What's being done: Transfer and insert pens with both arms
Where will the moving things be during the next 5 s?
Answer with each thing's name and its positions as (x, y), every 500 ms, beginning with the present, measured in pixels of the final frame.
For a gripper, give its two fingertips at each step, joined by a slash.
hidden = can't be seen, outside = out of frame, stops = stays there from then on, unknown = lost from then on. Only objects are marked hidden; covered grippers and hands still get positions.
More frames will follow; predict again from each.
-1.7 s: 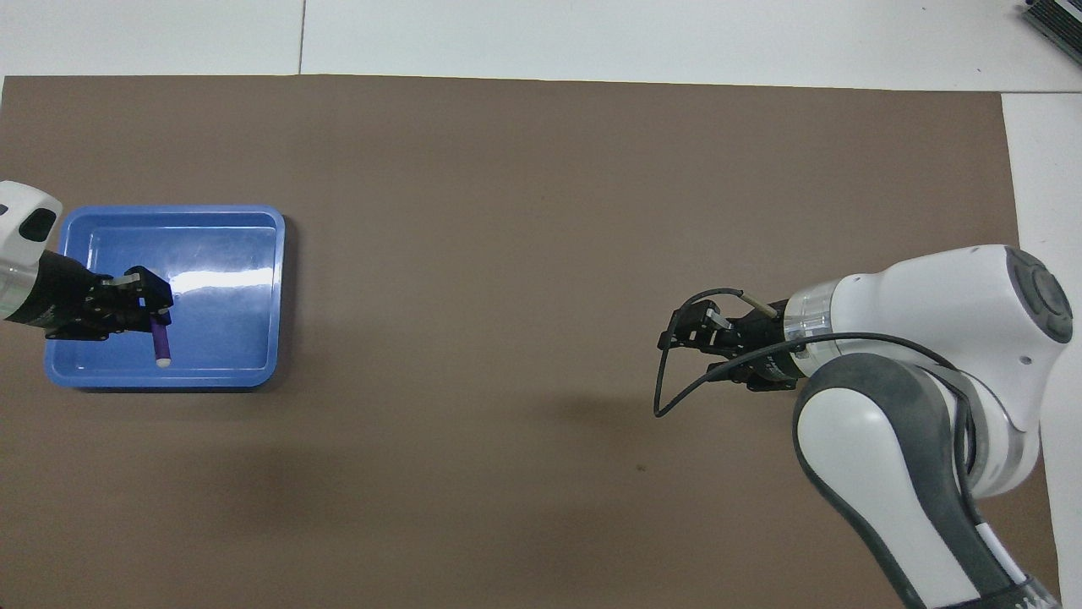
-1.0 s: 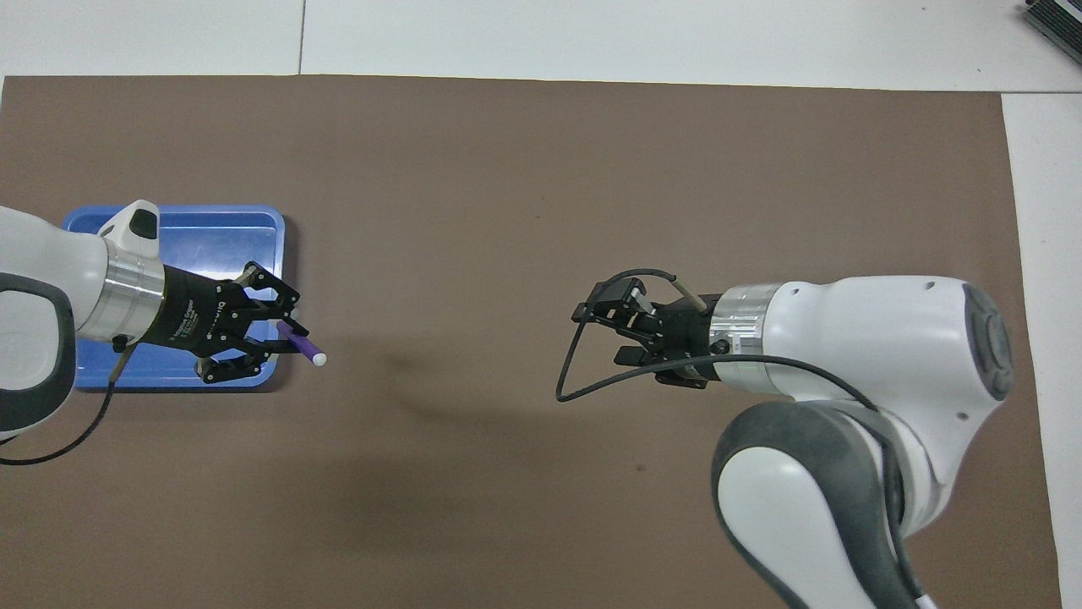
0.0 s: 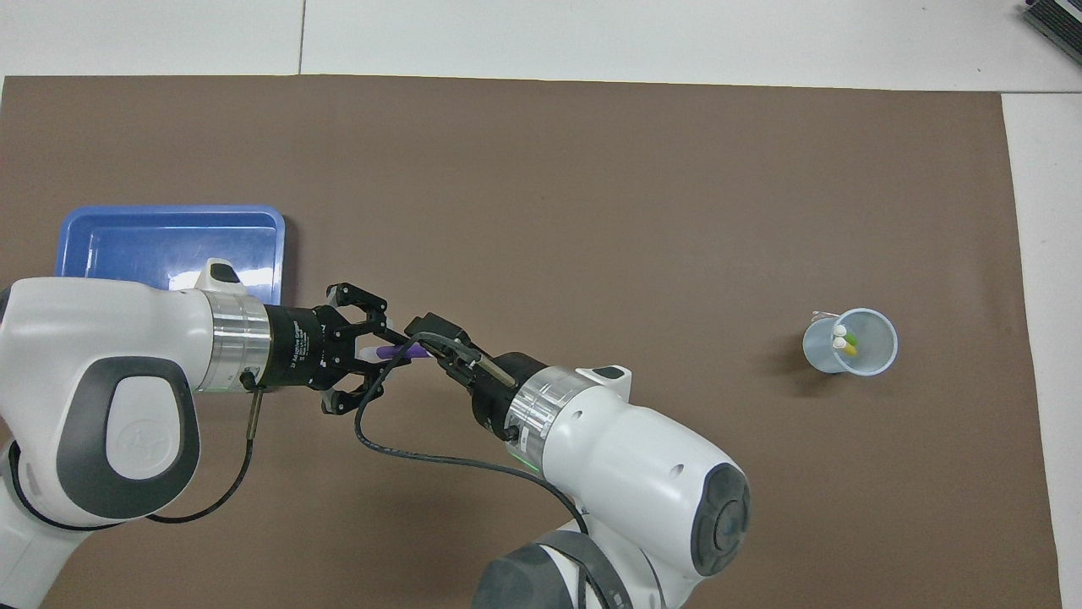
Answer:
purple pen: (394, 352) (397, 356) (397, 358) (396, 359) (392, 357) (390, 357) (438, 356) (578, 353) (769, 368) hidden hidden
robot's left gripper: (406, 338)/(406, 357) (407, 342)/(407, 361) (408, 343)/(407, 361) (407, 345)/(406, 363) (402, 343)/(402, 362) (402, 342)/(402, 361) (404, 323)/(401, 391) (402, 320)/(391, 398) (362, 359)/(313, 410) (216, 331)/(147, 353) (174, 268)/(96, 289)
robot's right gripper: (451, 365)/(412, 327) (441, 358)/(410, 326) (434, 362)/(404, 334) (426, 360)/(405, 341) (425, 352)/(415, 342) (425, 351)/(416, 342) (465, 341)/(454, 335) (593, 330)/(580, 330) (772, 344)/(760, 352) (885, 313)/(877, 326) (864, 300)/(858, 313)

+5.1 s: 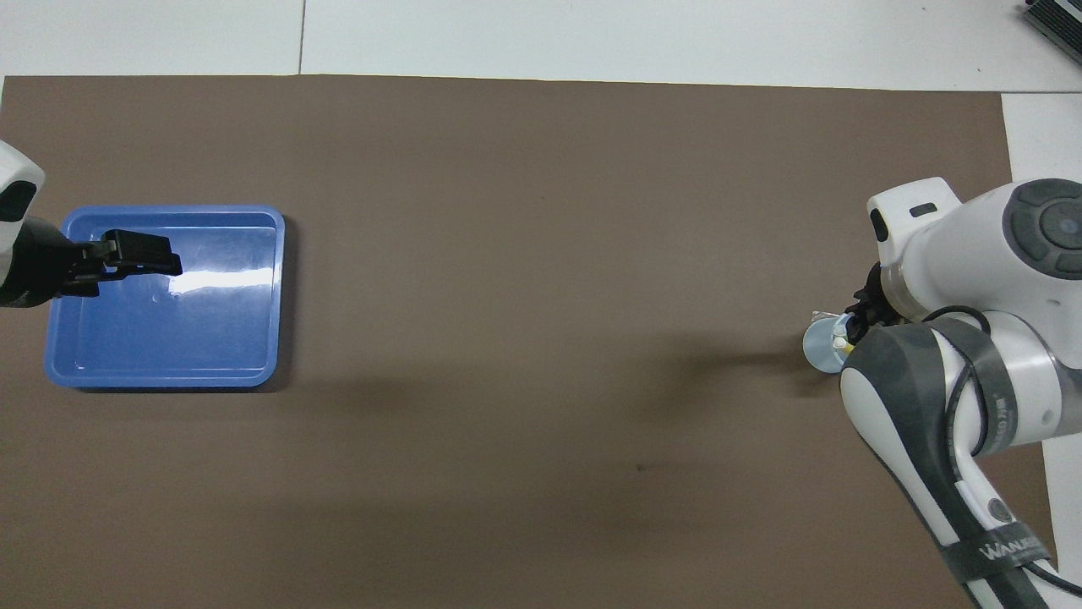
robot's left gripper: (172, 264)/(93, 285) (116, 258)/(24, 278) (69, 258)/outside (78, 262)/outside (102, 269)/outside (97, 270)/outside (105, 272)/(5, 280) (114, 267)/(17, 276) stops
robot's right gripper: (861, 300)/(855, 312) (846, 309)/(840, 321) (851, 309)/(843, 326) (864, 293)/(836, 342) (918, 306)/(884, 356) (957, 325)/(895, 362) (960, 328)/(892, 357) (954, 295)/(883, 328) (960, 300)/(883, 324) (961, 311)/(881, 326) (956, 287)/(876, 302)

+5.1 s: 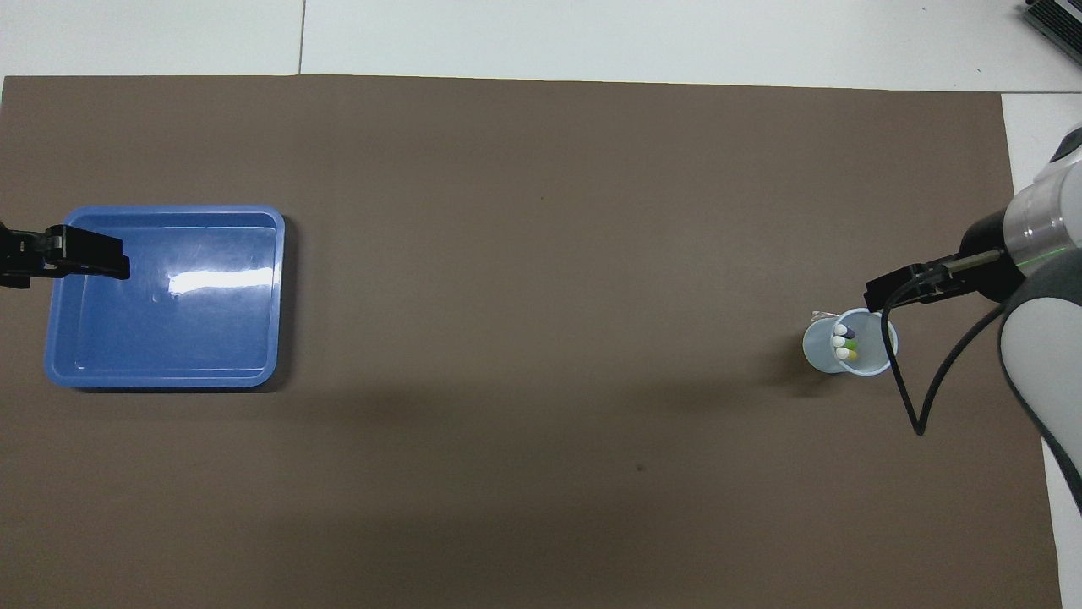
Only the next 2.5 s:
robot's right gripper: (954, 286)/(873, 302) (957, 288)/(876, 303) (960, 287)/(879, 302) (963, 281)/(881, 295) (1005, 266)/(920, 273) (1023, 267)/(937, 272)

